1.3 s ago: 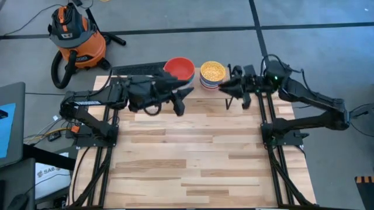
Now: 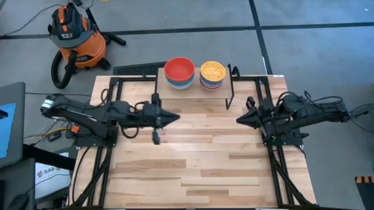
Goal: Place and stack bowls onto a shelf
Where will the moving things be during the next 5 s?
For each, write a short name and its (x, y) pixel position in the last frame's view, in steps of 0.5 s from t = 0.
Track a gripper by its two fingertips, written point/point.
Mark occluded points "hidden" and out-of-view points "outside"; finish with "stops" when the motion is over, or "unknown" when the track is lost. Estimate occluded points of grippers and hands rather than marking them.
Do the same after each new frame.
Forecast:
robot's left gripper: (182, 117)/(182, 117) (160, 114)/(160, 114) (153, 125)/(153, 125) (150, 131)/(150, 131) (145, 129)/(145, 129) (145, 130)/(145, 130) (146, 131)/(146, 131) stops
robot's right gripper: (237, 121)/(236, 120) (237, 118)/(237, 118) (235, 122)/(235, 122) (234, 123)/(234, 123) (240, 123)/(240, 123) (238, 125)/(238, 125) (238, 125)/(238, 125) (235, 129)/(235, 129) stops

